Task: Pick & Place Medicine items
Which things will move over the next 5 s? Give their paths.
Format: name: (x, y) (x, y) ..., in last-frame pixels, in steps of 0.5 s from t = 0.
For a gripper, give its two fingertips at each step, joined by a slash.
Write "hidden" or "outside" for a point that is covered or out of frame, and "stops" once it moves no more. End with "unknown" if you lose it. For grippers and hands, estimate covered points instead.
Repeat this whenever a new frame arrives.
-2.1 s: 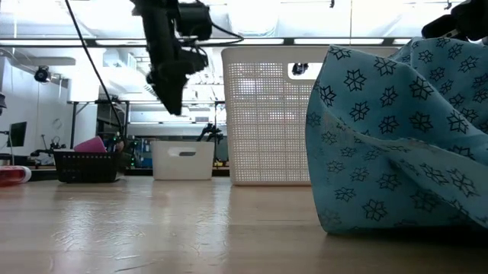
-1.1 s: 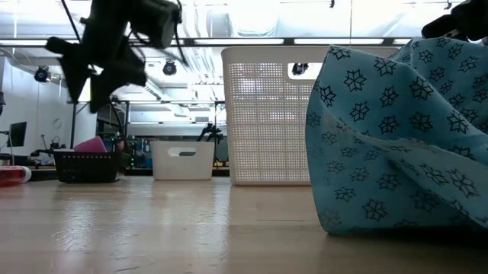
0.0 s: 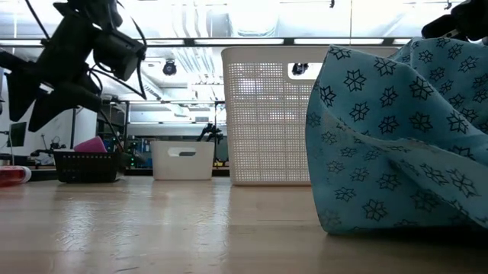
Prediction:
robot's left gripper: (16, 121)/(32, 131) (28, 128)/(47, 137) (33, 139)/(54, 147) (68, 146)/(85, 150) (79, 143)/(99, 145) (69, 141)/(92, 143) (40, 138)/(66, 143) (15, 124)/(41, 135) (15, 131)/(39, 143) (6, 150)/(30, 161) (31, 148)/(52, 158)

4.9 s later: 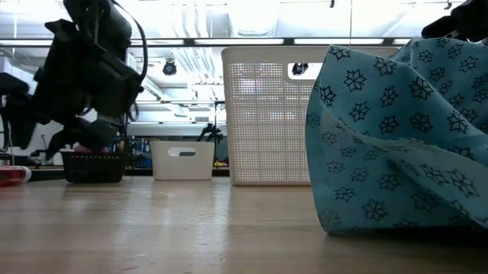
red bottle with white cap: (3, 176) (3, 176) (4, 176) (6, 176) (3, 176) (2, 176) (15, 175) (84, 174) (79, 175) stops
black perforated basket: (94, 167) (105, 167) stops
robot's left gripper: (26, 149)/(47, 159) (33, 156)/(55, 165) outside/(26, 165) outside/(15, 174) outside/(18, 158) outside outside (29, 173)/(59, 177) (83, 165)/(105, 168) (60, 144)/(74, 154) (48, 159)/(58, 169)

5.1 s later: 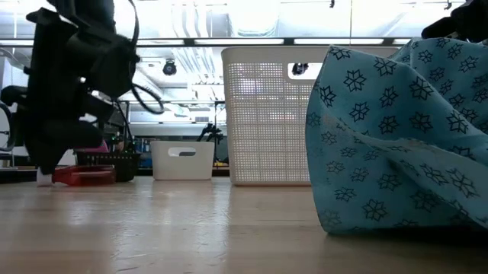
robot's left gripper: (40, 163)/(49, 173) (44, 167)/(51, 179) (64, 177)/(72, 185) (120, 158)/(130, 161) (63, 154)/(65, 163) (52, 162)/(49, 173) (55, 165)/(50, 176) (50, 169)/(42, 181) (59, 169)/(52, 184) (57, 174)/(51, 188) (55, 177)/(52, 185)

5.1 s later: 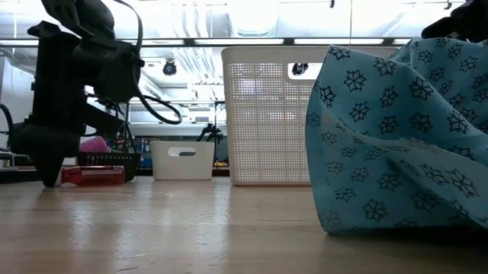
red bottle with white cap: (87, 176) (98, 164) (135, 126) (163, 111) (180, 115) (186, 126) (189, 140) hidden hidden hidden hidden
robot's left gripper: (55, 177)/(51, 185) (51, 175)/(48, 180) (104, 132)/(104, 136) (144, 110)/(145, 115) (164, 122)/(169, 124) (170, 133)/(175, 134) (171, 147)/(175, 149) (169, 154)/(173, 156) (167, 154)/(173, 157) (168, 148)/(175, 152) (175, 124)/(181, 126)

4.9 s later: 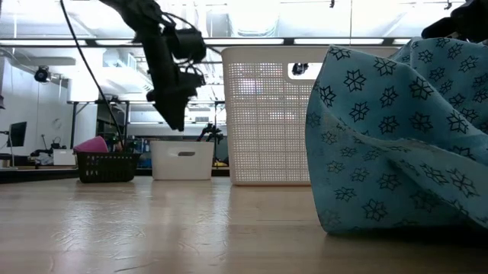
robot's left gripper: (174, 129)/(181, 131) (168, 104)/(174, 103) (151, 102)/(156, 97) (166, 98)/(170, 88) (180, 89)/(178, 81) (162, 30)/(150, 18) (131, 41)/(115, 30) (126, 61)/(109, 53) (120, 95)/(101, 94) stops

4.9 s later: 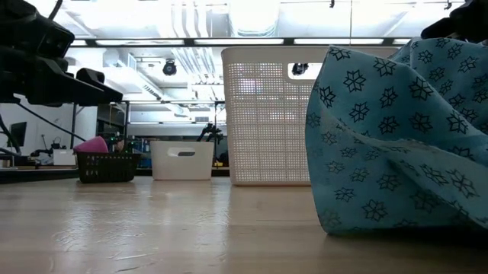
robot's right gripper: outside outside outside outside/(388, 6) (401, 34)/(407, 52) (395, 43)/(404, 60) (423, 72)/(437, 83) (425, 109)/(443, 114) (410, 107)/(428, 114) (402, 94)/(427, 103) (401, 82)/(427, 89)

